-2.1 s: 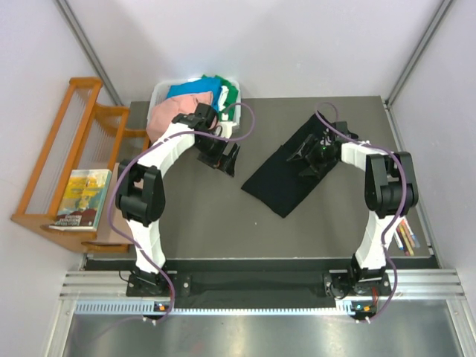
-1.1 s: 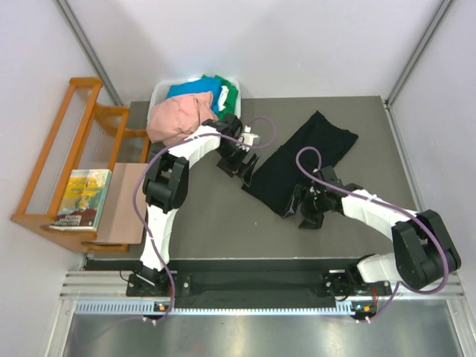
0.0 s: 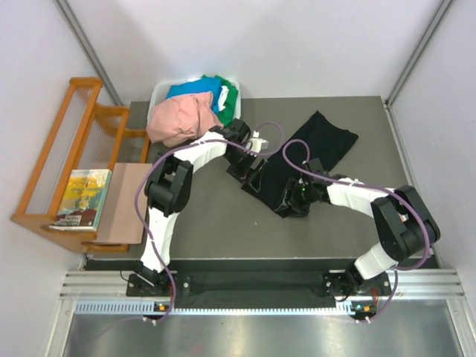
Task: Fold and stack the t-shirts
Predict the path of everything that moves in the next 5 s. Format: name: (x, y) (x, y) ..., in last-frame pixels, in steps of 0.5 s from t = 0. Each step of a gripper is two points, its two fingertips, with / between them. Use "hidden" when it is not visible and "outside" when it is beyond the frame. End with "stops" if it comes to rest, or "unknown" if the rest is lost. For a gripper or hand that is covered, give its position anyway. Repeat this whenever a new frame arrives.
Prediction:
black t-shirt: (299, 164) (299, 164) (299, 164) (294, 170) (288, 182) (287, 194) (287, 200) stops
robot's left gripper: (243, 183)/(258, 191) (244, 189)/(254, 194) (247, 192)/(249, 193) (242, 197)/(243, 198) (223, 212)/(225, 214) (222, 223)/(231, 234) (229, 230)/(238, 238) (233, 229)/(246, 238) (236, 238)/(247, 246) (240, 244)/(245, 248) (244, 242)/(244, 242)
robot's right gripper: (276, 209)/(286, 214) (278, 209)/(285, 212) (281, 210)/(283, 212) (282, 211)/(283, 212) (281, 246)/(282, 246) (283, 251)/(288, 253) stops

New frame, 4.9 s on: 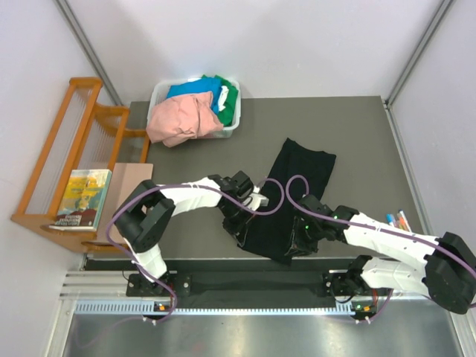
black t-shirt: (287, 200) (289, 199) (290, 200) (292, 194) (293, 188) (292, 186) (292, 182) (297, 178) stops
robot's left gripper: (243, 244)/(243, 244) (247, 235)/(247, 235) (247, 230)/(247, 230) (268, 186)/(268, 186) (269, 163)/(269, 163) (277, 162)/(277, 162) (281, 151)/(281, 151) (270, 147)/(286, 152) (230, 118)/(247, 120) (196, 110)/(214, 116) (190, 118)/(209, 122)
robot's right gripper: (287, 252)/(290, 253) (291, 255)/(292, 255) (292, 261)/(293, 261) (296, 214)/(296, 215) (314, 199)/(314, 200) (317, 183)/(317, 183) (323, 175)/(323, 175) (326, 167)/(327, 168) (328, 149)/(345, 166) (297, 152)/(310, 168) (287, 162)/(297, 180)

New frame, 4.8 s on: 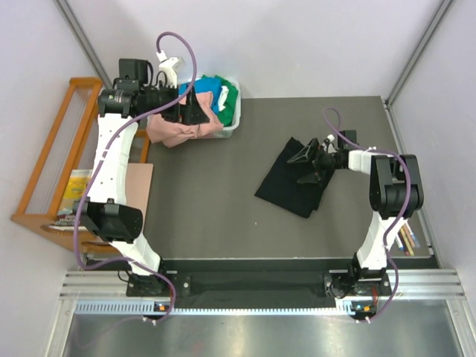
robot's left gripper: (190, 115)/(208, 119) (191, 121)/(209, 124) (190, 134)/(209, 136) (189, 133)/(207, 136) (186, 133)/(205, 136) (184, 132)/(203, 136) (180, 134)/(200, 139) (180, 135)/(200, 140) (181, 136)/(200, 141) (181, 138)/(200, 143) (181, 140)/(200, 145)
robot's right gripper: (288, 163)/(297, 181) (272, 161)/(286, 175) (271, 192)/(286, 208) (273, 159)/(285, 175) (272, 162)/(284, 179) (271, 148)/(282, 164) (281, 142)/(290, 159) (292, 160)/(302, 177) (315, 150)/(323, 170) (343, 150)/(350, 170) (334, 139)/(338, 157)

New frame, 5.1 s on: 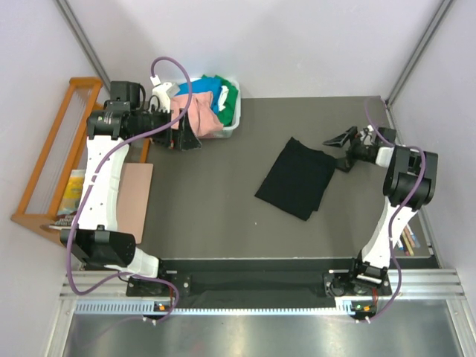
black t-shirt: (297, 178) (295, 184) (289, 186) (286, 186) (306, 147) (335, 142) (346, 141) (346, 141) (346, 139) (348, 132) (352, 126)
robot's left gripper: (181, 140)/(200, 145) (182, 140)/(201, 145) (181, 137)/(200, 142) (181, 137)/(200, 142) (179, 139)/(199, 143) (181, 143)/(200, 147) (178, 147)/(198, 152) (180, 150)/(199, 155) (179, 151)/(198, 156) (176, 150)/(196, 155) (179, 164)/(199, 166)
robot's right gripper: (323, 145)/(327, 163) (317, 160)/(325, 178) (316, 178)/(319, 184) (315, 180)/(316, 180) (333, 138)/(334, 139) (371, 142)/(373, 152) (369, 126)/(383, 146) (334, 125)/(349, 143) (324, 137)/(337, 155) (326, 123)/(335, 143) (330, 116)/(339, 136)

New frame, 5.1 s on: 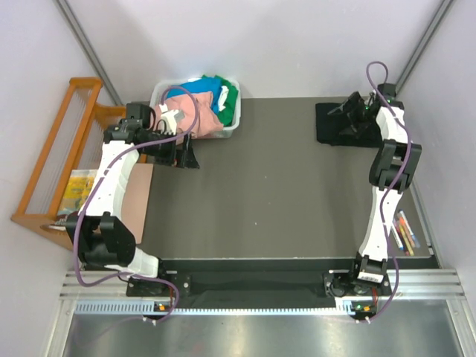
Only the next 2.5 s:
robot's left gripper: (180, 164)/(199, 167) (167, 166)/(190, 170) (154, 166)/(178, 164) (156, 170)/(178, 168) (155, 170)/(176, 167) (152, 174)/(174, 170)
robot's right gripper: (327, 115)/(338, 133) (302, 106)/(326, 111) (326, 161)/(353, 164) (328, 160)/(355, 160) (337, 164)/(363, 166) (336, 161)/(363, 163)

